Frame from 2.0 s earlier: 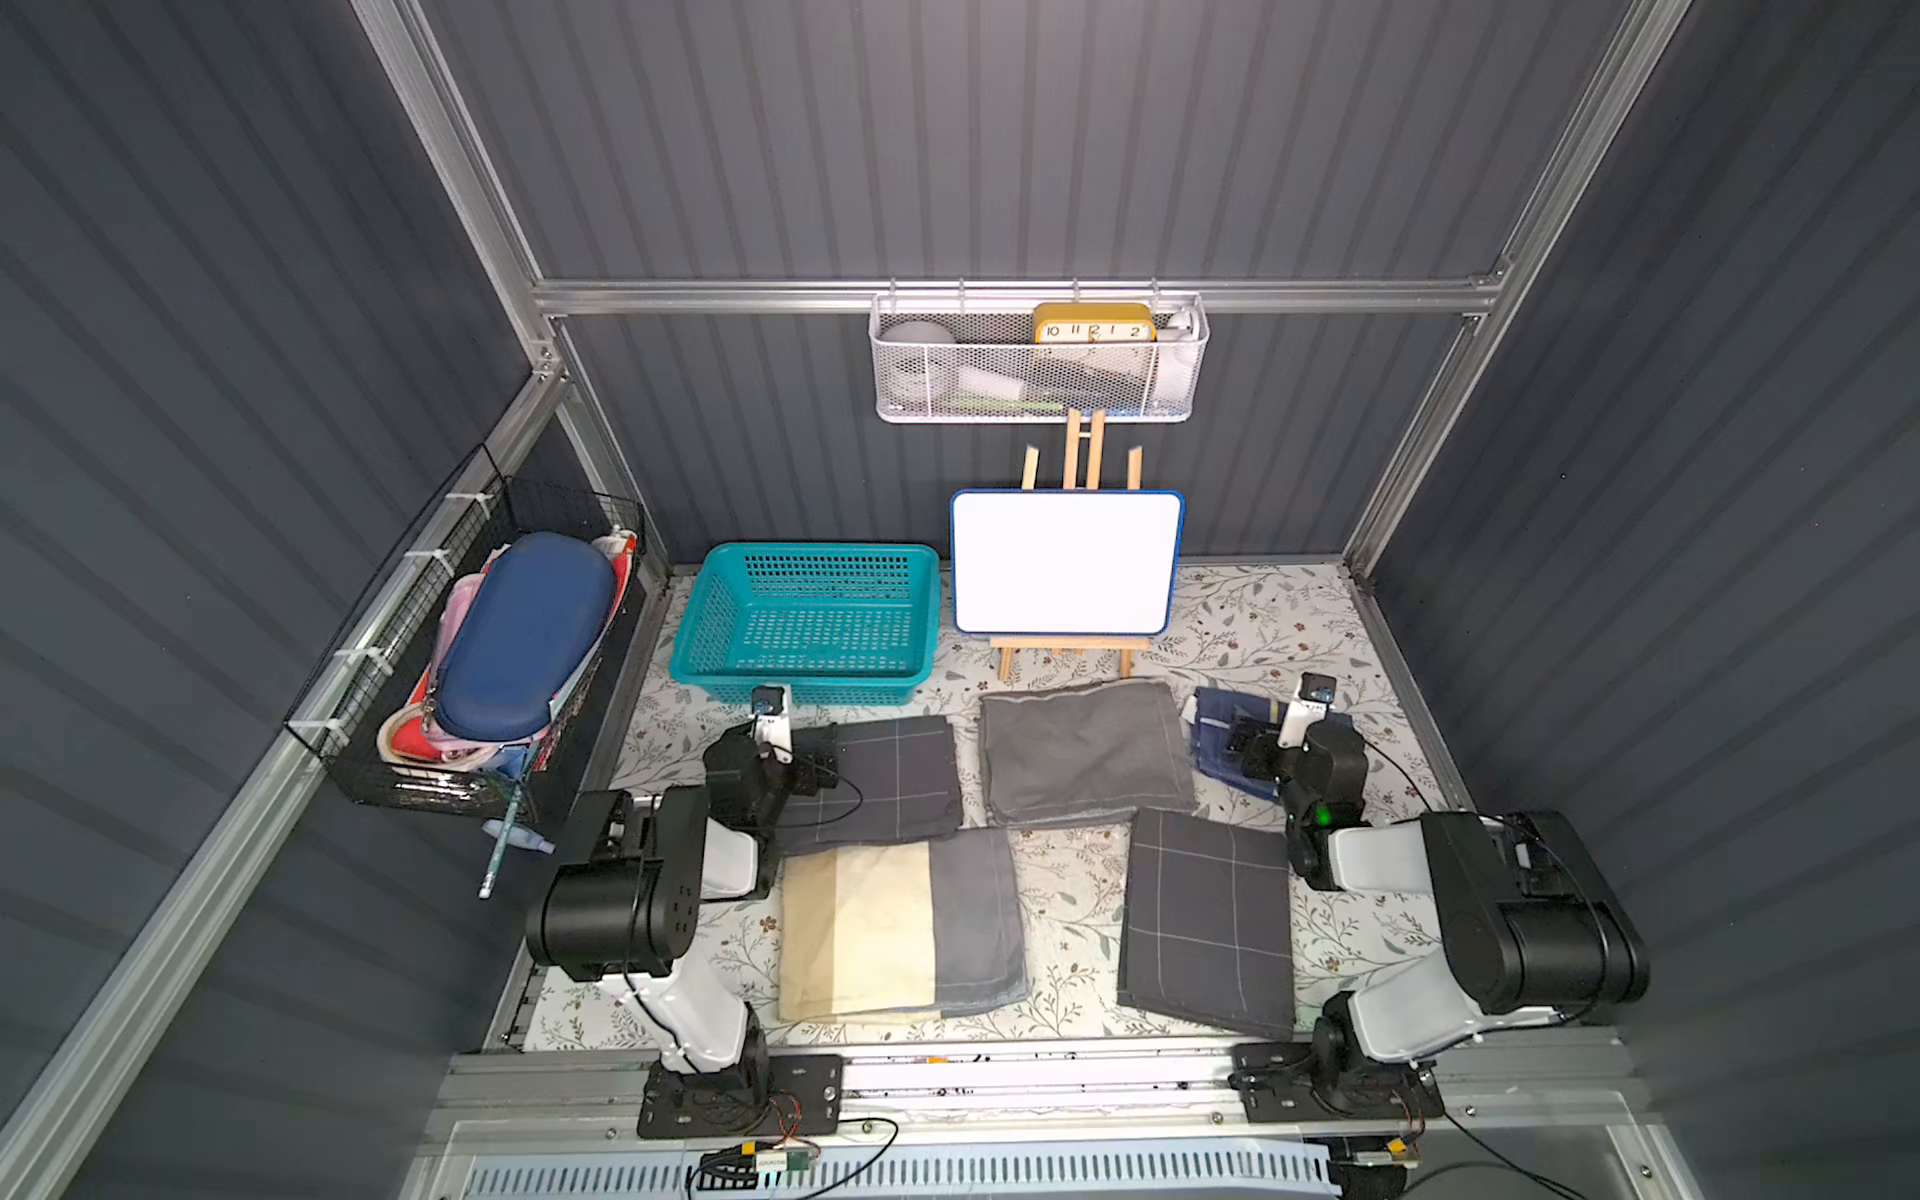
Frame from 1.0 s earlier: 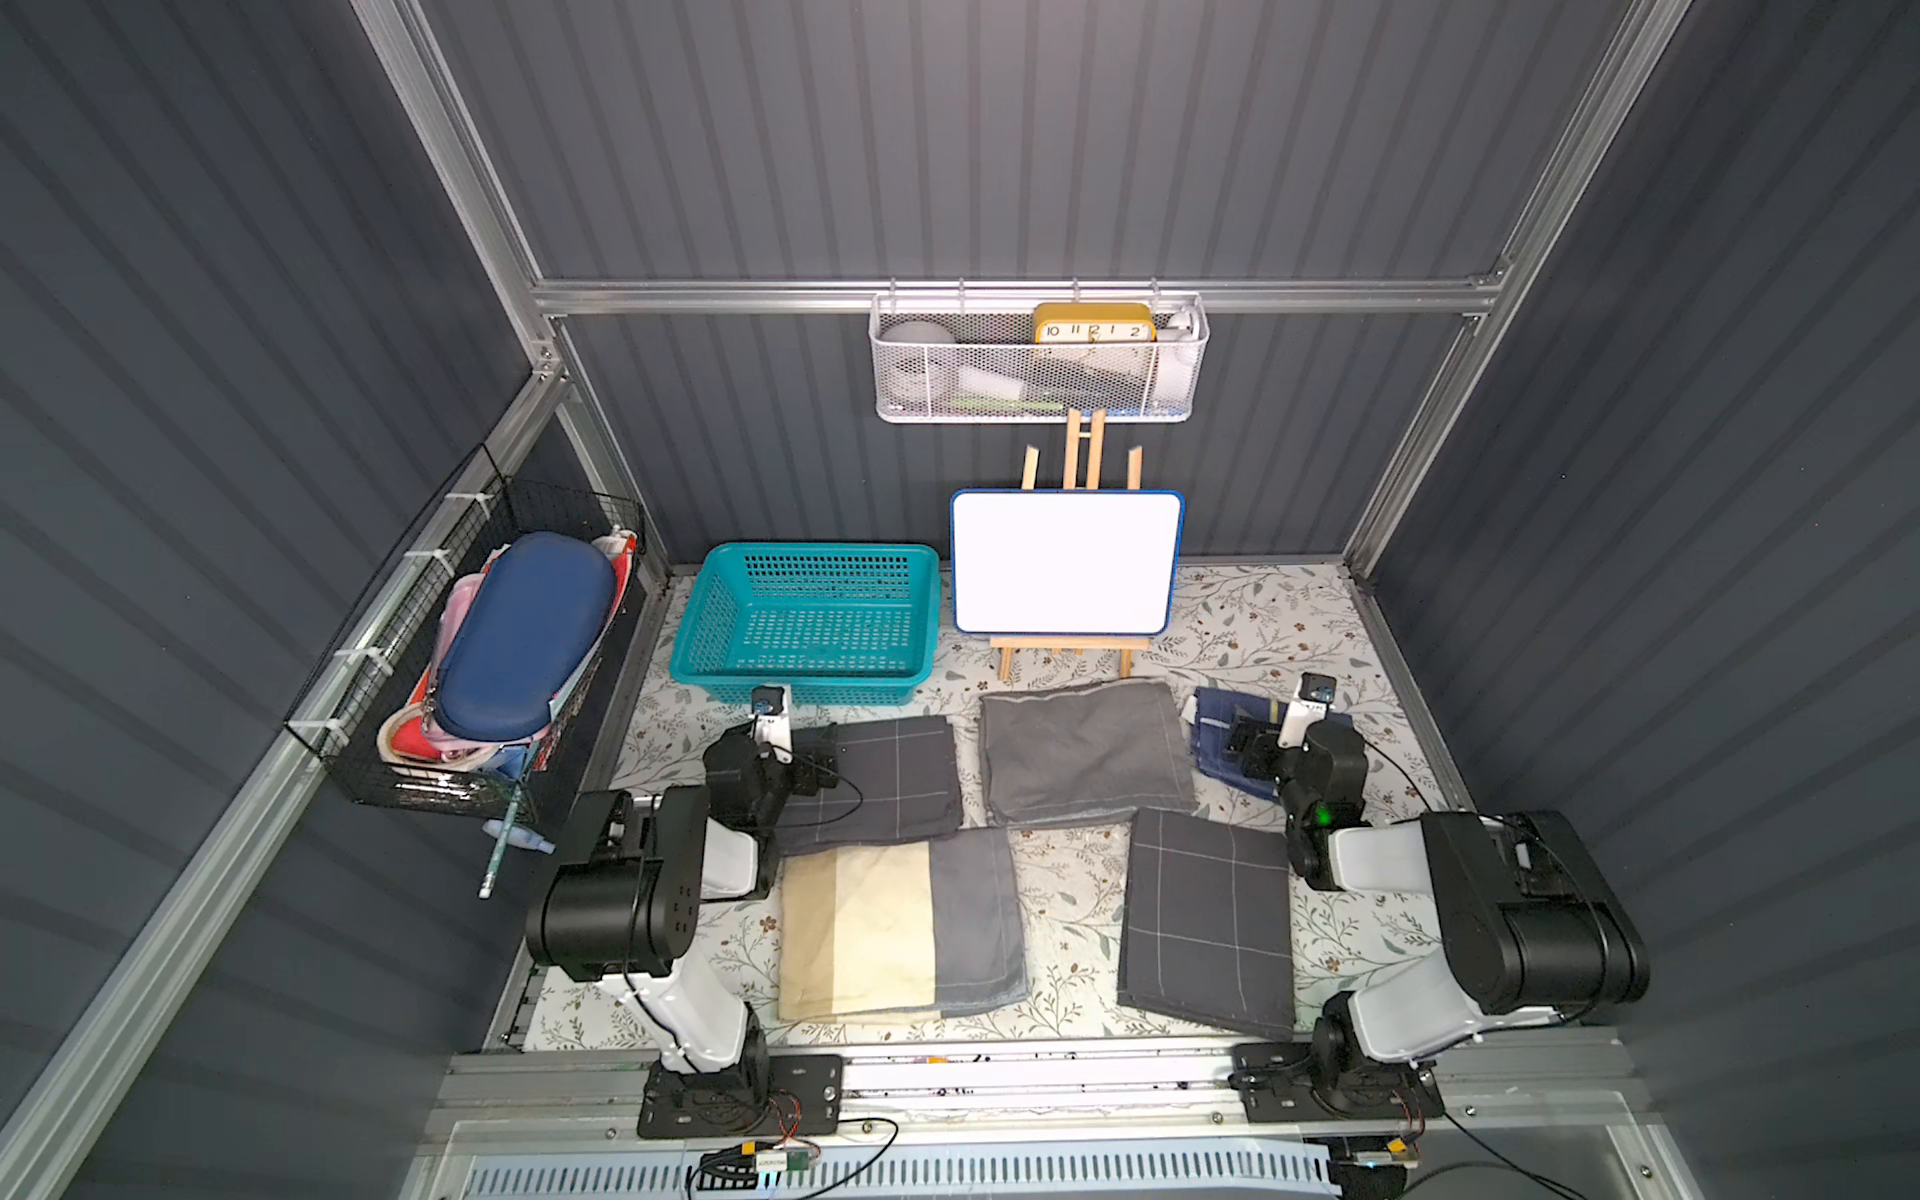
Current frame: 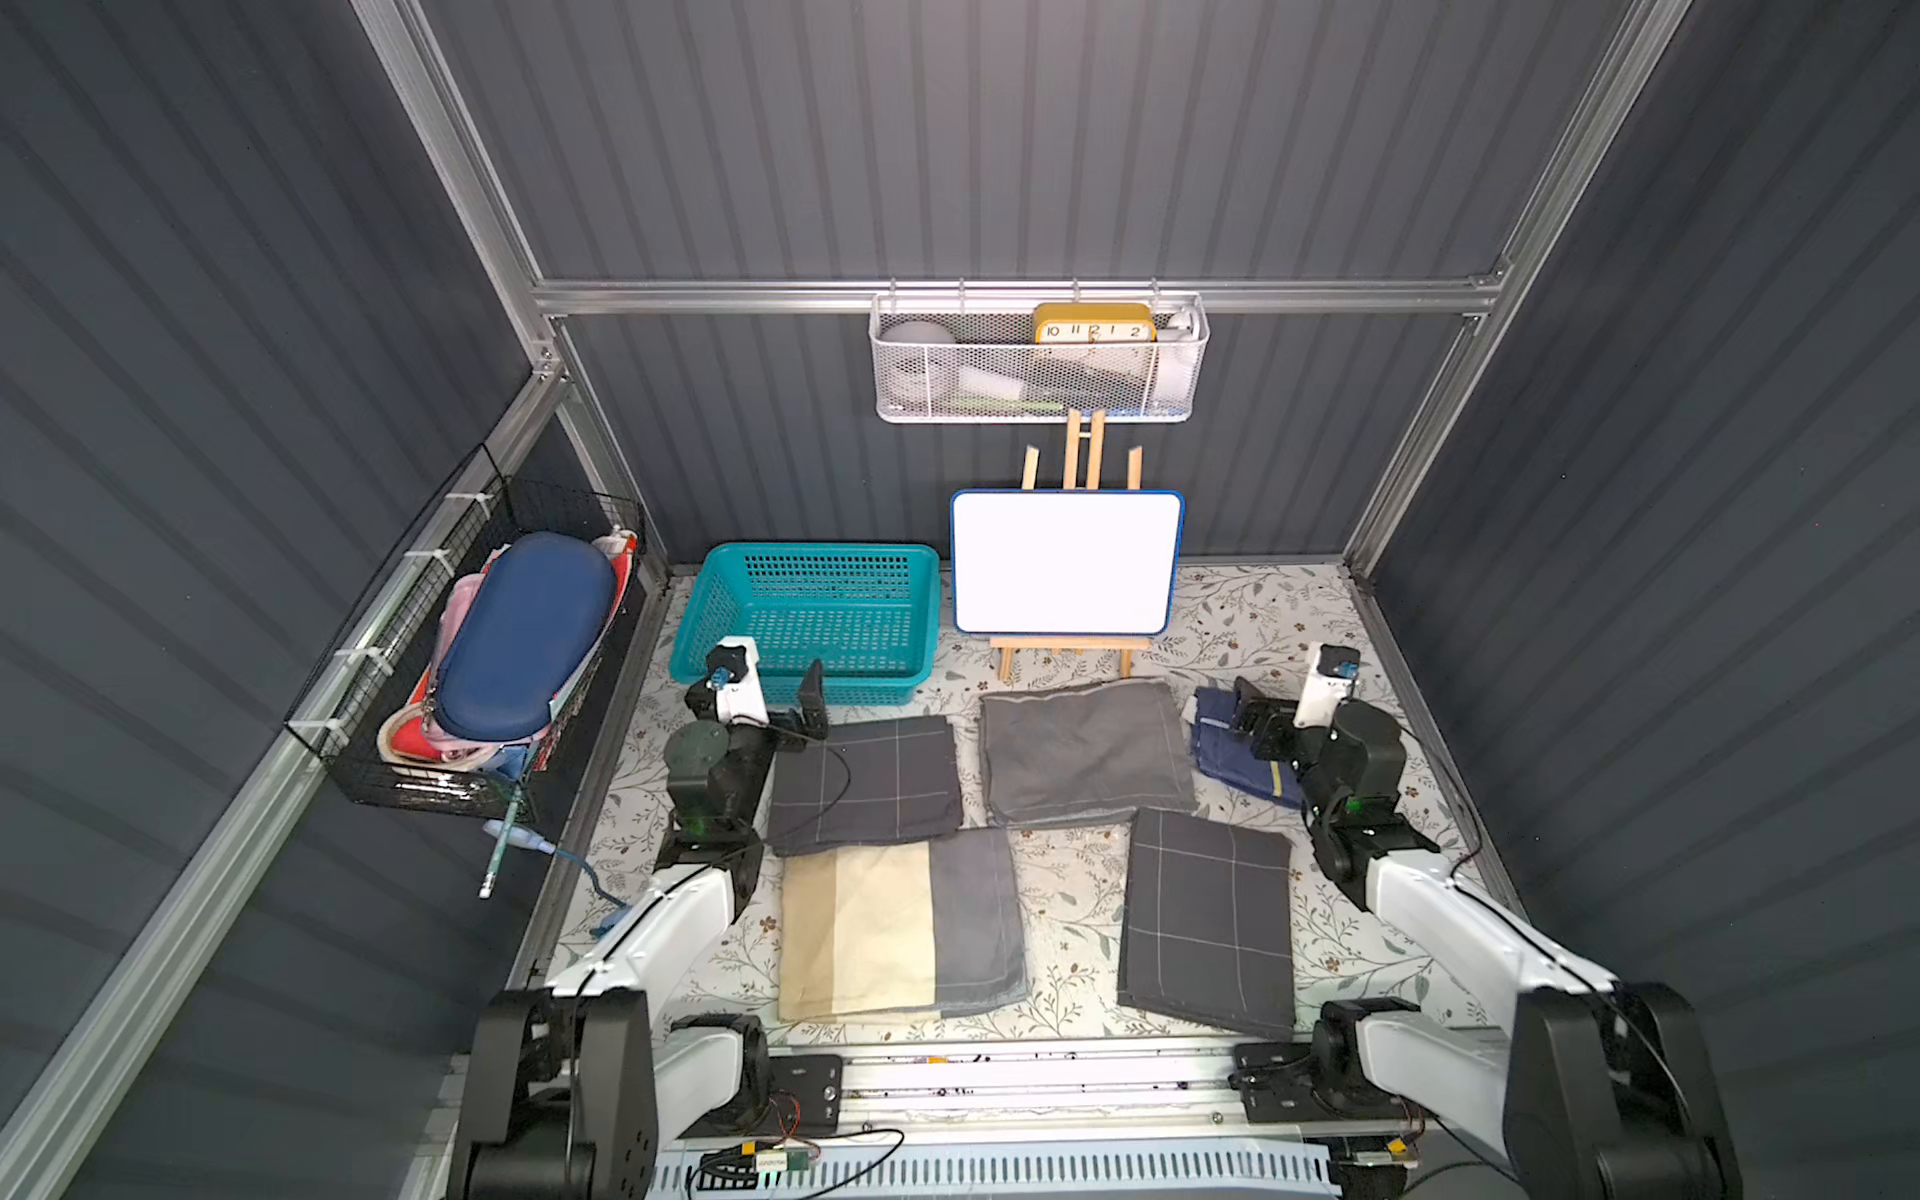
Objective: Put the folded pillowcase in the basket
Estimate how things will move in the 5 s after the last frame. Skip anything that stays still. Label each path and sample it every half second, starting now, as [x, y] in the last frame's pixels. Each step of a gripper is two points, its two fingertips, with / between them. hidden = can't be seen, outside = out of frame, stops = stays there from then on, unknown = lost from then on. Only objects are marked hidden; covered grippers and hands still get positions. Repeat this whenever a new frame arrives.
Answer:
dark grey checked pillowcase: [867, 783] [867, 783] [867, 783] [867, 783] [867, 783] [869, 782] [892, 774] [907, 763] [876, 687] [885, 619] [885, 594]
robot's left gripper: [741, 660]/[818, 665] [761, 656]/[826, 644] [792, 701]/[852, 687] [781, 741]/[843, 712] [777, 820]/[834, 776] [765, 824]/[819, 781] [811, 791]/[833, 777] [856, 741]/[856, 741] [849, 626]/[849, 626] [866, 548]/[866, 548] [883, 517]/[883, 517]
robot's right gripper: [1239, 681]/[1313, 684] [1279, 665]/[1349, 690] [1278, 706]/[1342, 737] [1141, 751]/[1207, 760] [1060, 789]/[1129, 784] [1067, 788]/[1137, 784] [1072, 785]/[1142, 782] [1081, 781]/[1153, 779] [1083, 780]/[1154, 779] [1091, 786]/[1163, 787] [1100, 797]/[1171, 798]

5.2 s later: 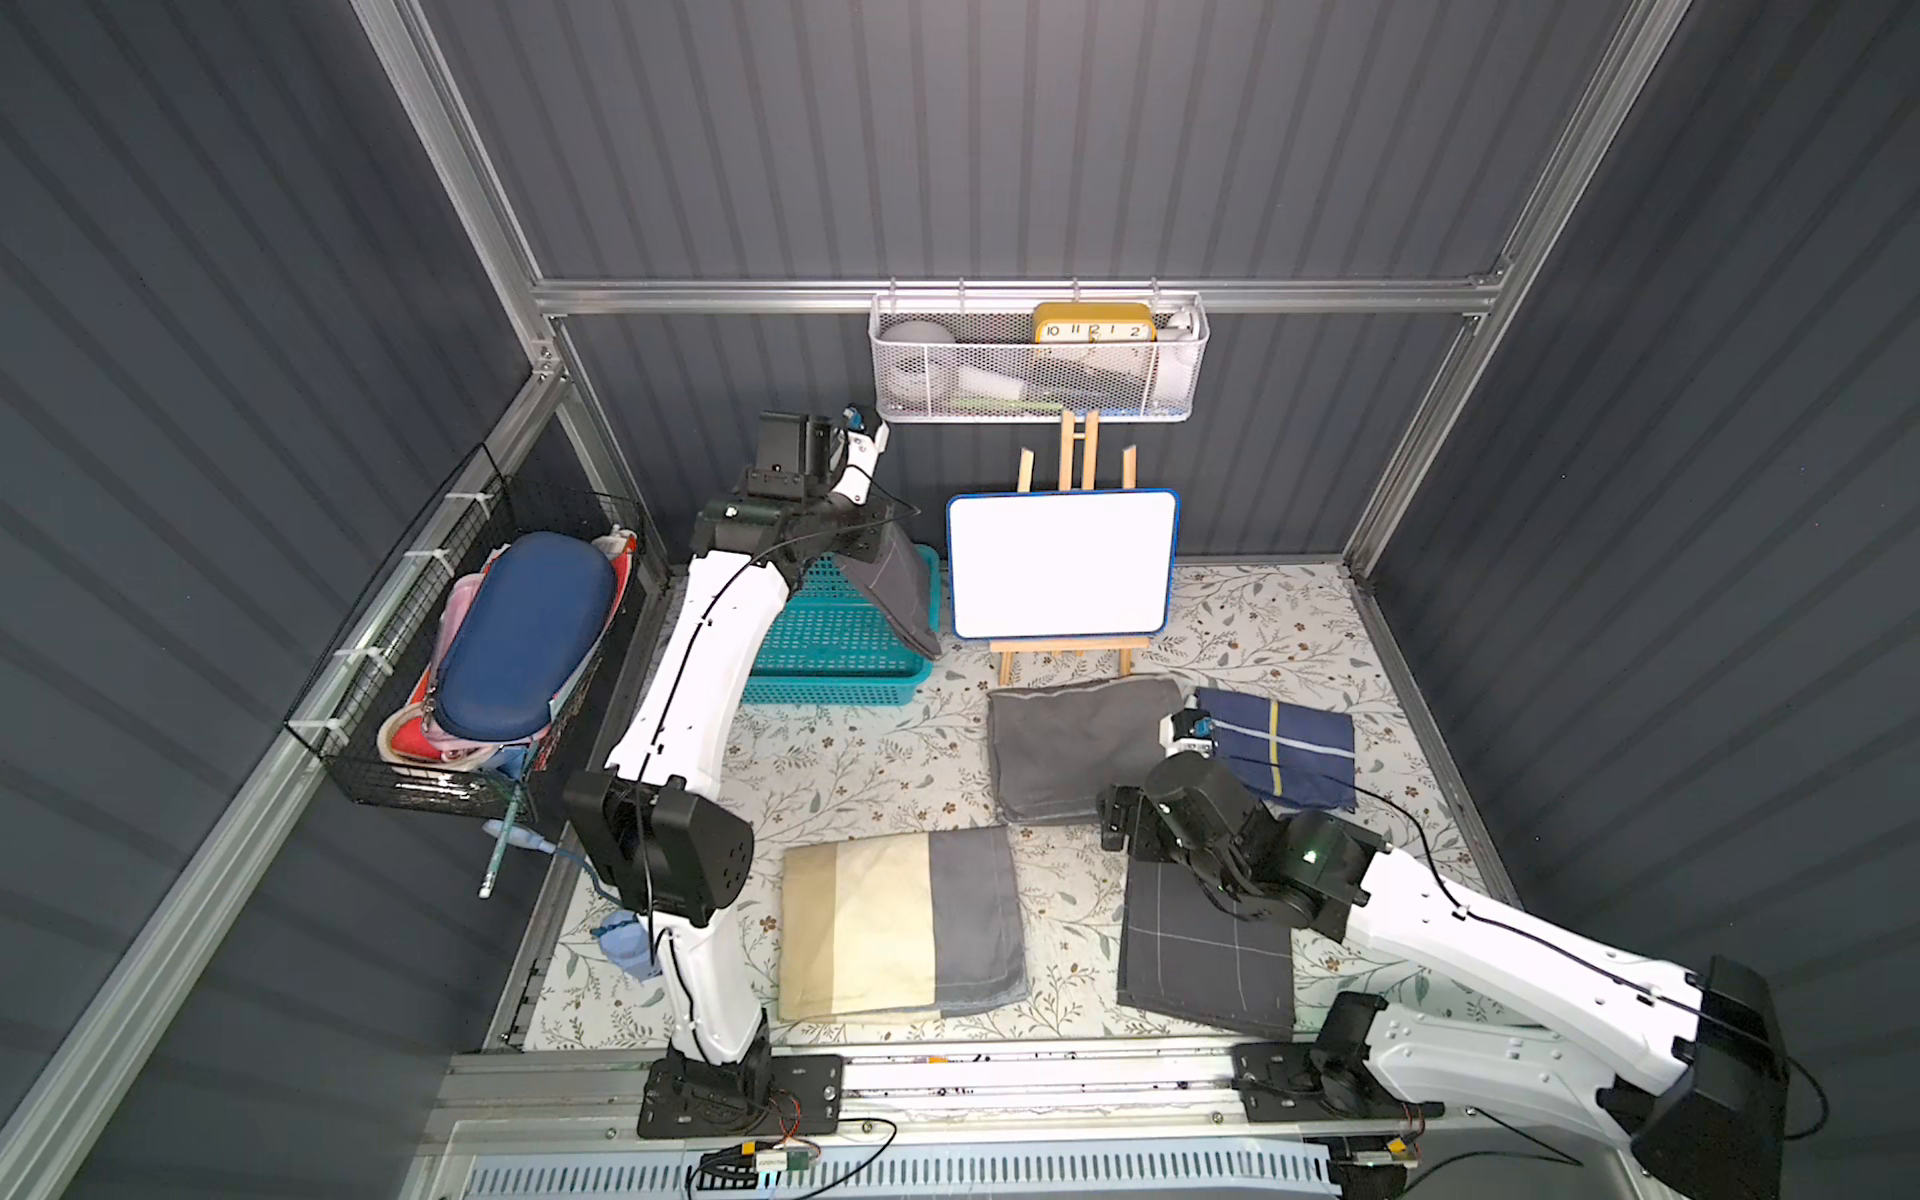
dark grey checked pillowcase: [885, 585] [822, 573] [839, 595] [857, 619] [849, 630] [833, 635] stops
robot's left gripper: [878, 514]/[878, 514] [823, 510]/[823, 510] [848, 542]/[848, 542] [865, 579]/[865, 579] [824, 596]/[826, 596] [763, 605]/[788, 609] [699, 553]/[776, 548] [766, 651]/[836, 635] [810, 834]/[875, 805] [786, 834]/[848, 796] [769, 834]/[830, 790]
robot's right gripper: [1100, 799]/[1172, 800] [1098, 803]/[1170, 804] [1097, 805]/[1168, 806] [1097, 805]/[1168, 805] [1097, 805]/[1168, 806] [1097, 806]/[1168, 807] [1104, 804]/[1176, 805] [1121, 789]/[1198, 787] [1001, 894]/[1068, 879] [948, 919]/[1008, 904] [925, 855]/[977, 850]

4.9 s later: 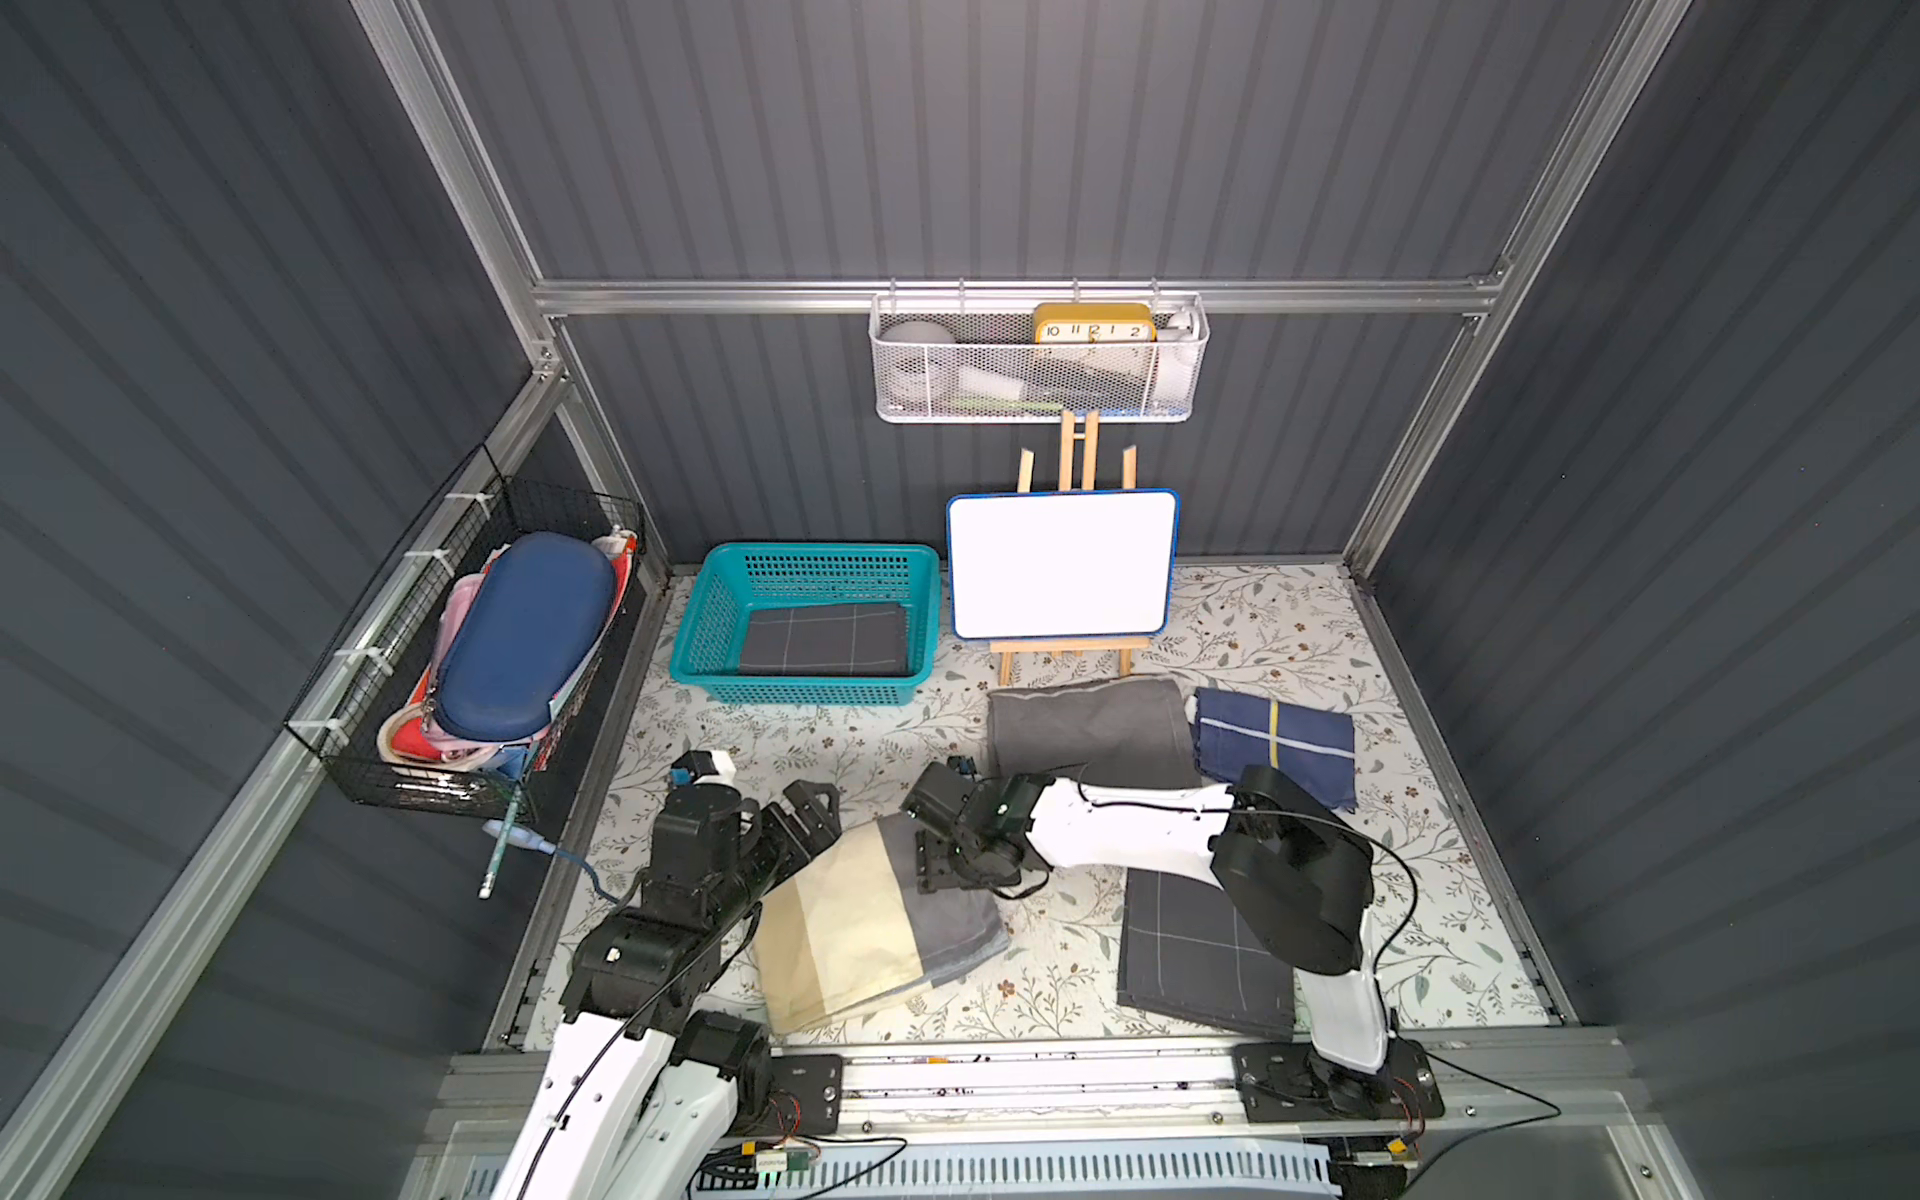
beige and grey striped pillowcase: [873, 915] [903, 873] [906, 873] [911, 856] [928, 821] [933, 818] [930, 811] [916, 788] [898, 708] [904, 635] [887, 593]
robot's left gripper: [769, 833]/[829, 790] [779, 854]/[840, 809] [781, 878]/[840, 828] [773, 888]/[827, 832] [796, 886]/[852, 837] [819, 871]/[868, 835] [853, 857]/[877, 840] [853, 793]/[856, 792] [882, 642]/[882, 642] [889, 576]/[889, 576] [878, 524]/[878, 524]
robot's right gripper: [924, 871]/[977, 863] [965, 790]/[1008, 789] [896, 830]/[948, 815] [889, 866]/[941, 853] [918, 804]/[967, 798] [961, 790]/[1015, 780] [1002, 831]/[1059, 818] [1011, 824]/[1070, 813] [1043, 813]/[1104, 806] stops

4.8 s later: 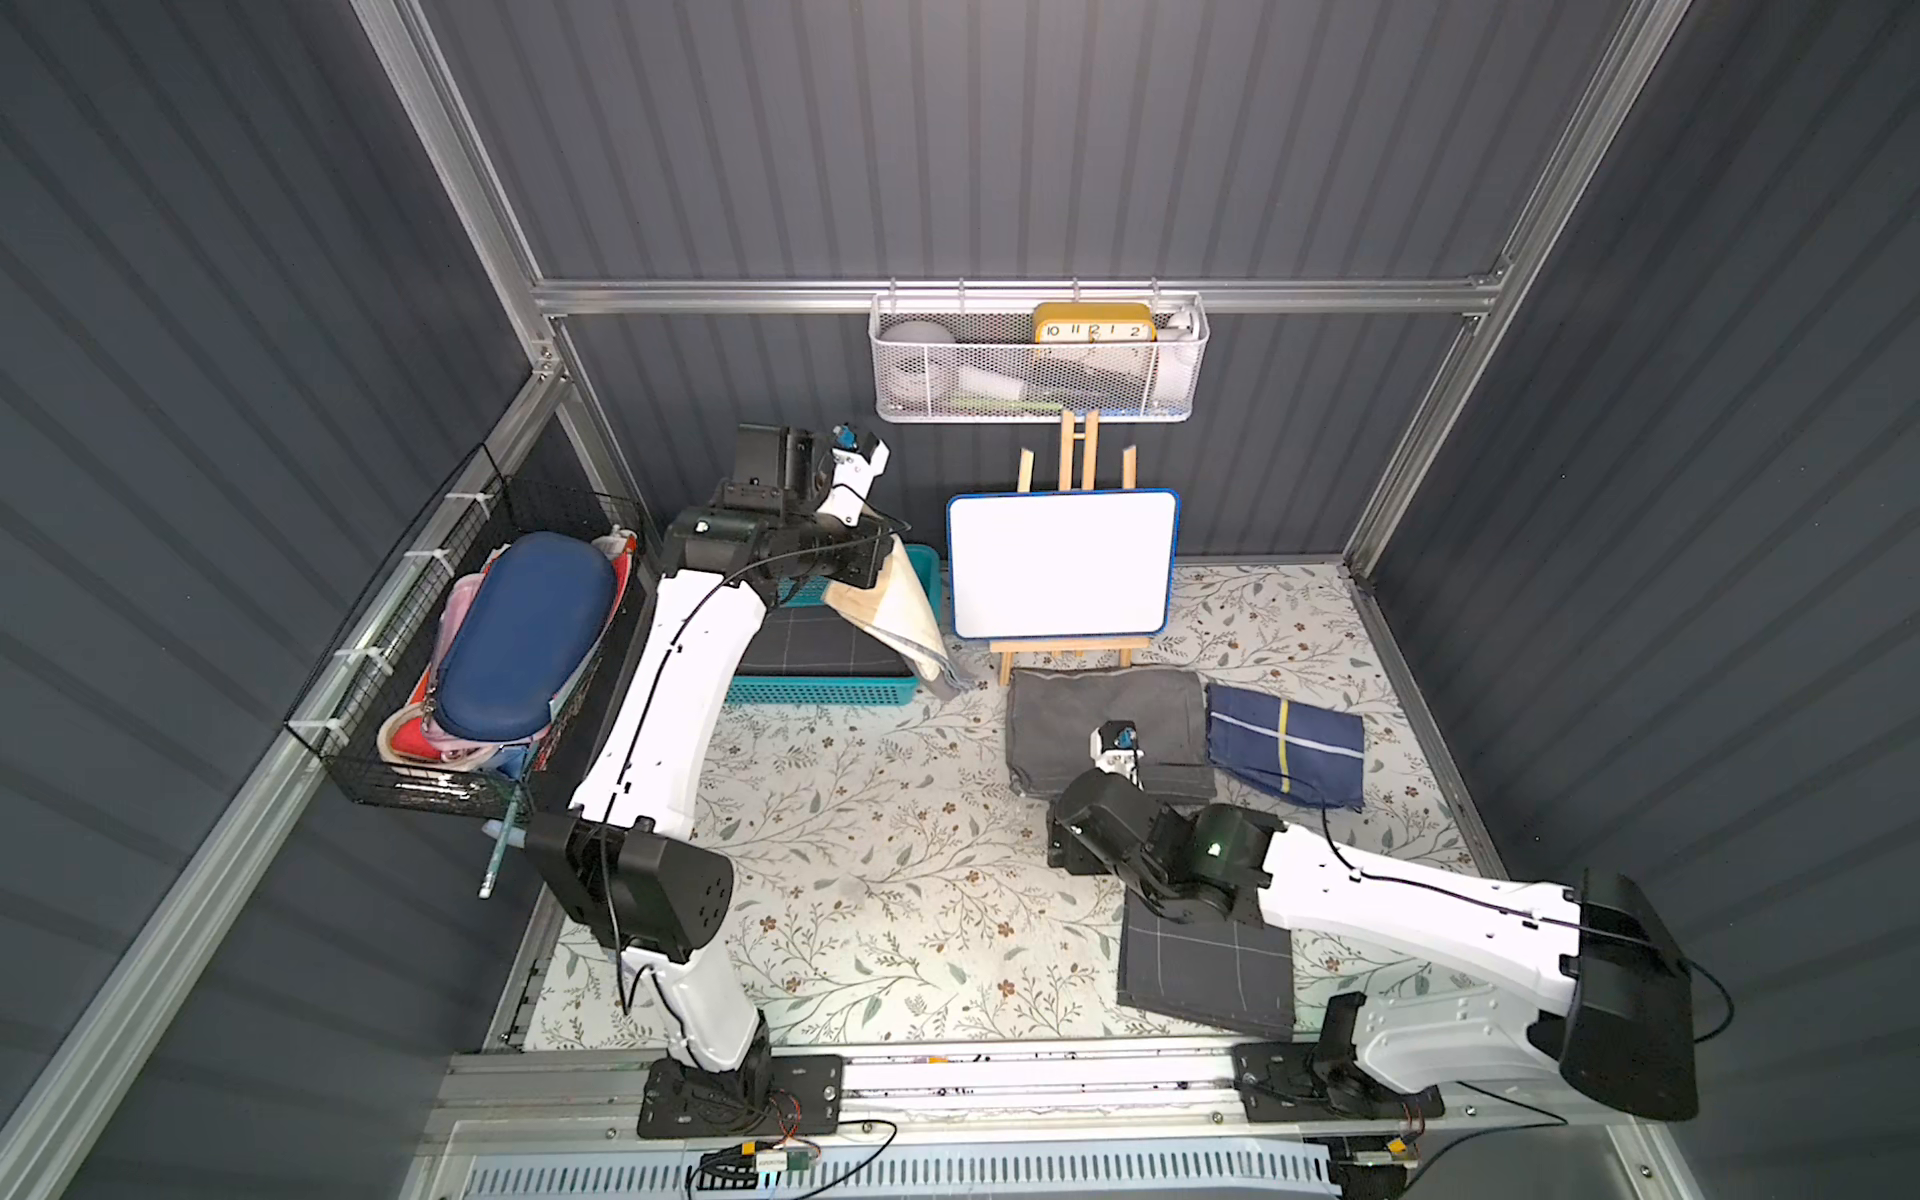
beige and grey striped pillowcase: [897, 612] [873, 564] [871, 583] [861, 590] [838, 611] [816, 624] [801, 630] stops
plain grey pillowcase: [1107, 735] [1107, 735] [1107, 735] [1107, 735] [1107, 735] [1107, 735] [1107, 735] [1107, 735] [1106, 736] [1096, 744] [1045, 781]
robot's left gripper: [885, 542]/[885, 542] [874, 508]/[874, 508] [880, 553]/[880, 553] [882, 560]/[882, 560] [839, 582]/[839, 582] [767, 588]/[797, 602] [718, 557]/[784, 582] [749, 528]/[833, 540] [793, 690]/[862, 685] [804, 739]/[868, 727] [811, 782]/[872, 761]
robot's right gripper: [1049, 817]/[1112, 812] [1046, 823]/[1108, 818] [1042, 834]/[1104, 828] [1039, 833]/[1101, 828] [1035, 838]/[1096, 833] [1035, 843]/[1096, 838] [1040, 843]/[1101, 837] [1076, 775]/[1144, 773] [1036, 745]/[1094, 736] [1016, 769]/[1068, 759] [969, 840]/[1021, 822]

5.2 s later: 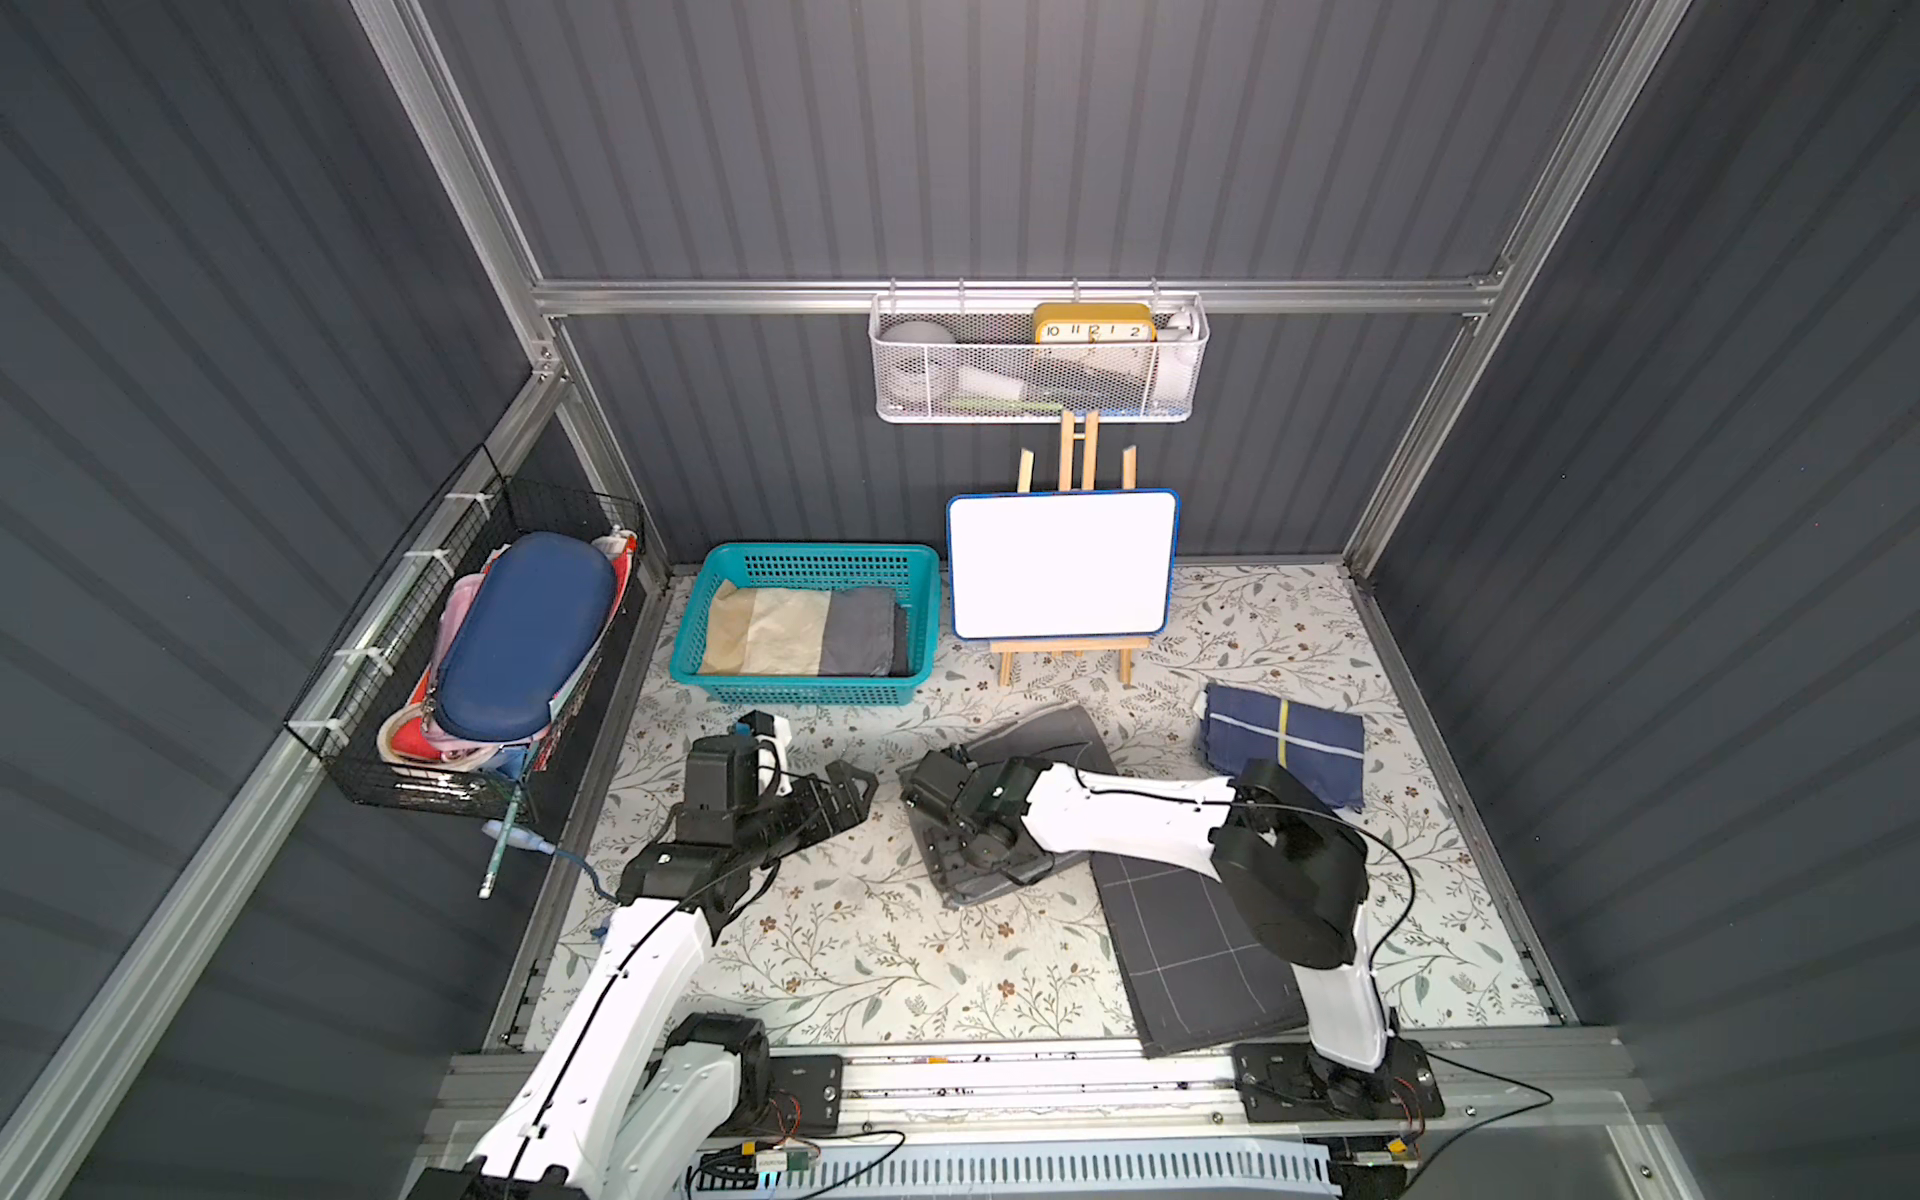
plain grey pillowcase: [1014, 804] [997, 807] [953, 816] [939, 822] [938, 821] [930, 804] [903, 733] [885, 681] [865, 611] [844, 578] [840, 580]
robot's left gripper: [811, 807]/[871, 782] [854, 846]/[908, 818] [825, 855]/[884, 824] [813, 878]/[872, 842] [850, 848]/[888, 826] [861, 819]/[861, 819] [871, 694]/[871, 694] [858, 615]/[858, 615] [852, 543]/[852, 543] [826, 510]/[826, 510] [830, 520]/[830, 520]
robot's right gripper: [944, 862]/[998, 841] [1039, 791]/[1094, 787] [955, 817]/[1008, 811] [999, 781]/[1054, 781] [977, 812]/[1029, 806] [974, 823]/[1026, 818] [1002, 814]/[1057, 811] [1017, 812]/[1073, 809] [1038, 819]/[1095, 816] stops

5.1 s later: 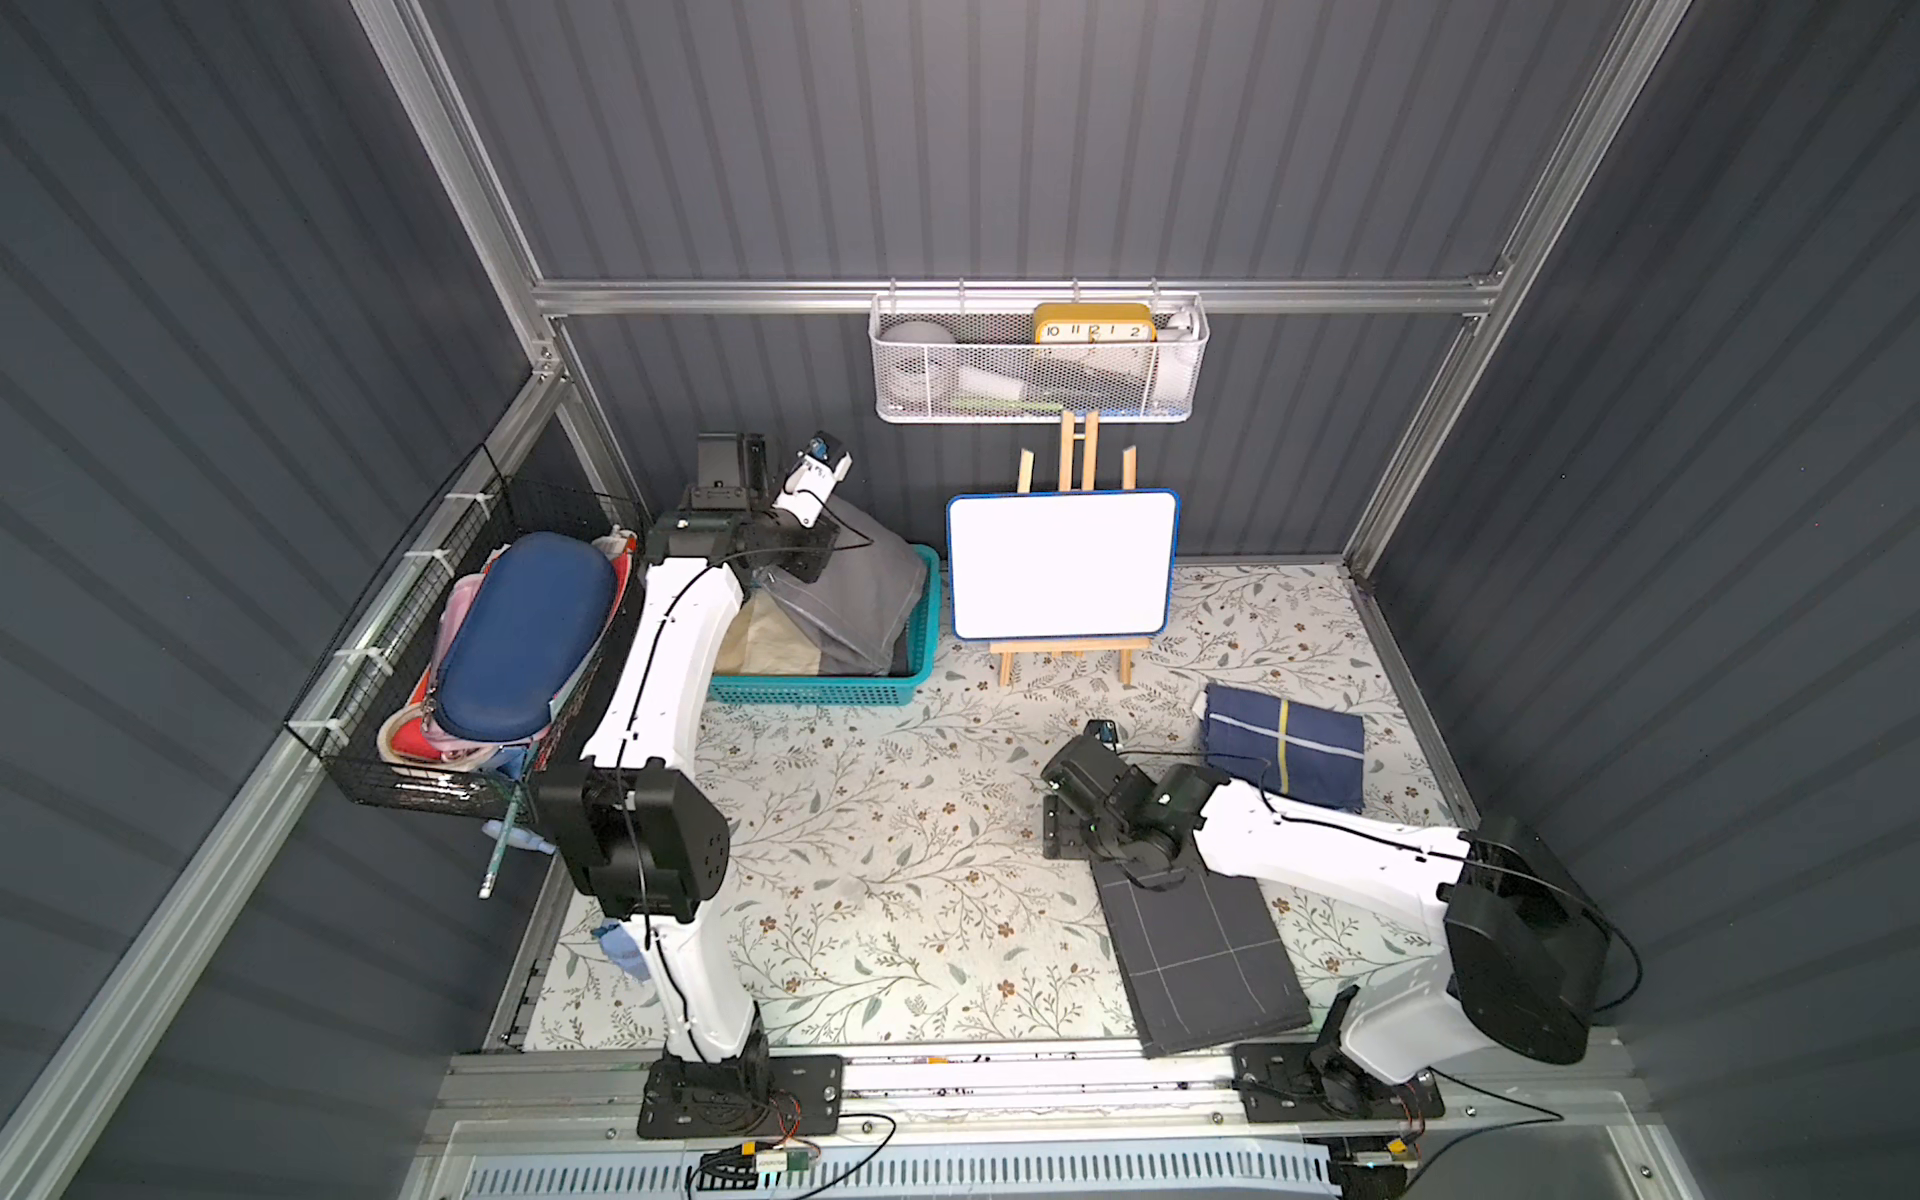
plain grey pillowcase: [840, 582] [833, 608] [815, 618] [805, 619] stops
large dark checked pillowcase: [1197, 939] [1197, 939] [1197, 939] [1197, 939] [1197, 939] [1197, 939] [1197, 939] [1165, 922] [1101, 891] [1059, 873] [1059, 873]
robot's left gripper: [828, 531]/[828, 531] [820, 575]/[820, 575] [785, 586]/[785, 586] [724, 576]/[787, 602] [715, 534]/[787, 558] [761, 632]/[822, 645] [798, 570]/[869, 586] [780, 667]/[847, 654] [795, 731]/[858, 716] [854, 825]/[912, 806] [878, 869]/[937, 851]
robot's right gripper: [1048, 826]/[1106, 824] [1048, 830]/[1106, 827] [1050, 829]/[1108, 826] [1053, 828]/[1111, 825] [1055, 823]/[1113, 821] [1069, 825]/[1129, 823] [1103, 845]/[1165, 844] [1120, 861]/[1180, 866] [995, 832]/[1050, 826] [1040, 790]/[1097, 790] [1073, 883]/[1131, 880]

